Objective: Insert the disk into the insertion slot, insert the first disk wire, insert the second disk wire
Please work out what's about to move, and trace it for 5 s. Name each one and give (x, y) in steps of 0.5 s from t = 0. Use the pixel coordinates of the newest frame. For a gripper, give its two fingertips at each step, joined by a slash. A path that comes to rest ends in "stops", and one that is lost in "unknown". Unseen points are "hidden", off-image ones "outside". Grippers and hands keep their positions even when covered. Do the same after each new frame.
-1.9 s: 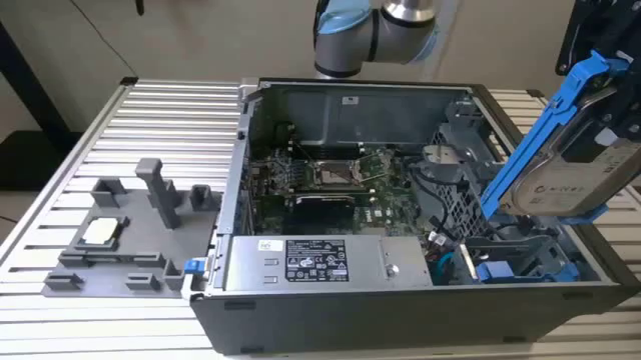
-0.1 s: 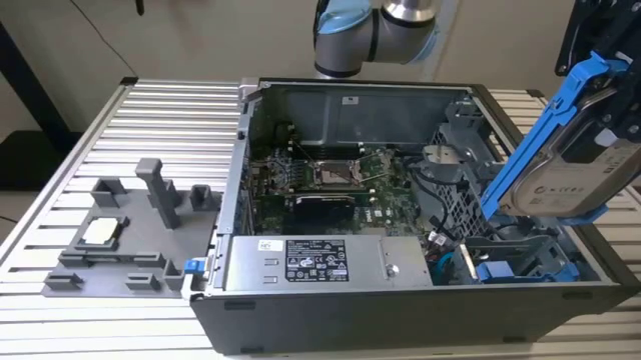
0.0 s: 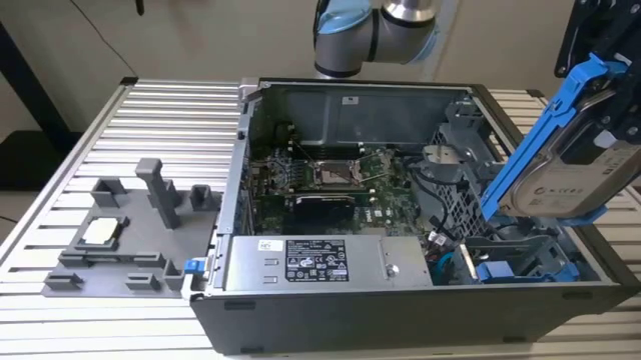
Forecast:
hard disk in blue caddy: (584, 148) (581, 152) (577, 160) (571, 169) (567, 176) (563, 183) (561, 188) (560, 191) (559, 196) (557, 200) (555, 205)
gripper: (556, 141)/(573, 160) (553, 146)/(569, 165) (549, 151)/(565, 171) (543, 159)/(559, 178) (538, 166)/(553, 185) (535, 172)/(549, 191) (534, 176)/(548, 195) (534, 180)/(548, 199) (535, 183)/(549, 202) (534, 187)/(547, 205) (533, 189)/(545, 208)

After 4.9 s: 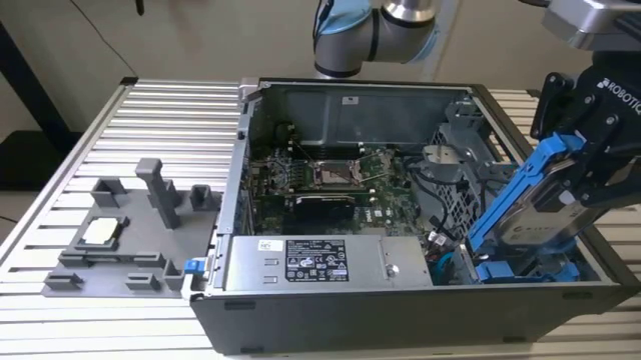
hard disk in blue caddy: (556, 204) (554, 207) (551, 210) (548, 215) (544, 220) (539, 226) (531, 237) (521, 249) (512, 262) (502, 275) (498, 281)
gripper: (533, 188)/(546, 207) (532, 192)/(544, 210) (530, 195)/(542, 214) (528, 199)/(540, 217) (524, 204)/(536, 222) (520, 209)/(532, 228) (517, 214)/(527, 233) (513, 219)/(523, 238) (512, 220)/(522, 239) (510, 218)/(524, 242) (510, 214)/(526, 244)

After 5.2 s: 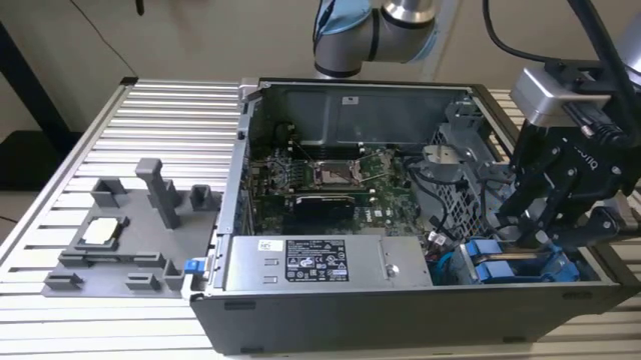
gripper: (511, 213)/(528, 242) (515, 207)/(533, 237) (516, 202)/(533, 231) (514, 189)/(529, 218) (514, 180)/(528, 209) (519, 177)/(533, 206) (530, 177)/(545, 206) (535, 177)/(551, 206) stops

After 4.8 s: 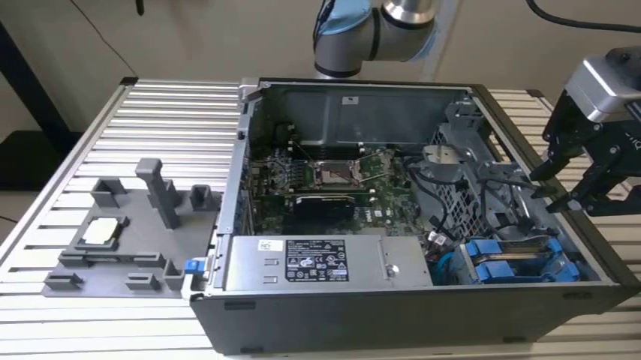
black disk cable with connector: (509, 190) (509, 190) (509, 190) (509, 191) (511, 195) (513, 200) (514, 203) (511, 206) stops
gripper: (539, 177)/(556, 206) (540, 179)/(555, 204) (543, 186)/(550, 197) (544, 188)/(548, 195) (547, 194)/(551, 201) (552, 204)/(557, 211) (553, 210)/(559, 217) (547, 211)/(552, 218) (545, 213)/(550, 220) (543, 215)/(548, 222) (541, 218)/(546, 225)

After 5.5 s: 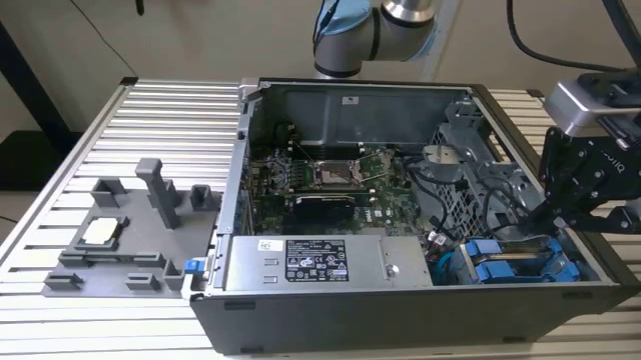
gripper: (540, 220)/(545, 227) (539, 222)/(543, 229) (537, 223)/(542, 230) stops

